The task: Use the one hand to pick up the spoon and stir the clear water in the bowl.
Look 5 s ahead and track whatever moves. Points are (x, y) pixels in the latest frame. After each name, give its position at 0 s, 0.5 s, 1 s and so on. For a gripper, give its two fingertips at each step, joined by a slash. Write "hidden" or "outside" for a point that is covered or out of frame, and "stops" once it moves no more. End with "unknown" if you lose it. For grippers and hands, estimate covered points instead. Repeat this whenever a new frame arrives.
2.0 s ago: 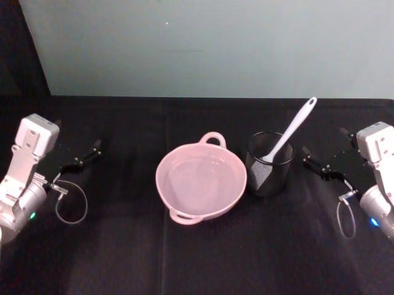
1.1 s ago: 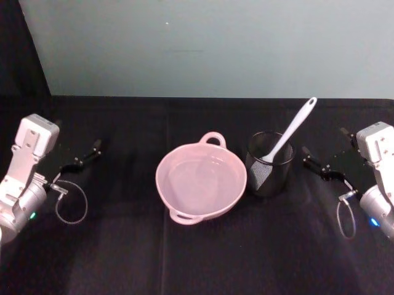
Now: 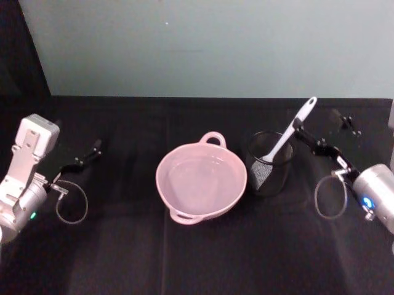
white silicone spatula: (282, 144) (282, 144) (282, 144) (282, 144) (283, 142) (281, 127) (276, 110) (277, 100) (269, 93) (256, 90) (212, 109)
robot's right gripper: (295, 123)/(331, 114) (290, 103)/(317, 109) (291, 101)/(312, 110) (296, 105)/(306, 110) (304, 105)/(308, 106) (291, 85)/(295, 84) (280, 65)/(285, 63) (281, 51)/(285, 48) (281, 51)/(285, 49) (266, 47)/(271, 44) (198, 66)/(202, 64)

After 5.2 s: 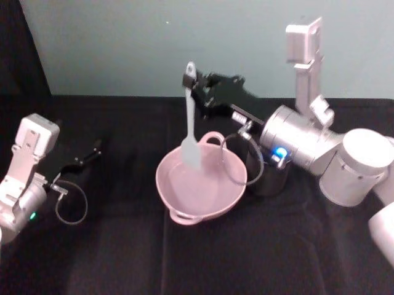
white silicone spatula: (191, 119) (184, 135) (178, 149) (181, 146) (187, 150) (193, 153) (178, 140) (195, 131) (198, 134) (184, 141) (183, 141)
robot's right gripper: (184, 81)/(188, 79) (178, 114)/(182, 111) (167, 115)/(171, 111) (181, 97)/(185, 94) (207, 106)/(211, 103) (186, 119)/(190, 116) (165, 105)/(169, 102) (188, 93)/(192, 90) (208, 103)/(212, 100) (180, 119)/(184, 116) (171, 104)/(175, 101)

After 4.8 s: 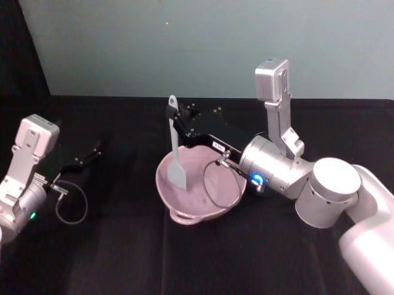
white silicone spatula: (175, 146) (193, 133) (210, 143) (190, 153) (177, 142) (193, 134) (187, 140) (180, 145) (184, 139) (203, 136) (205, 147)
robot's right gripper: (168, 110)/(172, 107) (188, 97)/(192, 94) (206, 106)/(210, 104) (183, 122)/(187, 119) (167, 105)/(171, 102) (196, 98)/(200, 95) (206, 108)/(210, 105) (181, 119)/(185, 116) (171, 103)/(175, 100) (201, 97)/(205, 95) (202, 115)/(206, 112)

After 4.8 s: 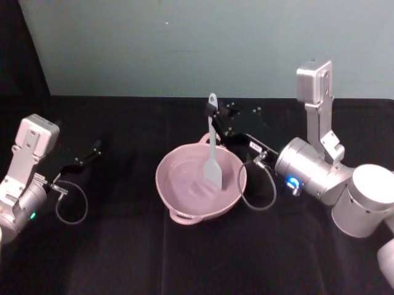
white silicone spatula: (213, 144) (190, 151) (194, 136) (204, 136) (208, 128) (228, 101) (271, 96) (276, 112) (275, 131) (274, 141) (275, 140)
robot's right gripper: (207, 109)/(211, 106) (181, 117)/(185, 114) (180, 98)/(184, 95) (202, 98)/(206, 95) (206, 99)/(210, 96) (228, 55)/(232, 53) (282, 50)/(286, 48) (290, 73)/(294, 72) (282, 97)/(285, 96) (286, 102)/(289, 101) (289, 100)/(292, 100)

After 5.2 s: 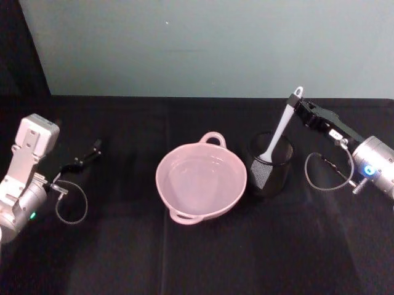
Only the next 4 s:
white silicone spatula: (276, 140) (278, 141) (278, 142) (280, 143) (282, 145) stops
robot's right gripper: (291, 99)/(293, 100) (292, 101)/(295, 101) (291, 103)/(294, 103) (295, 97)/(309, 97) (310, 93)/(337, 91) (313, 145)/(343, 141) (315, 140)/(352, 132) (304, 133)/(340, 118) (305, 131)/(342, 115)

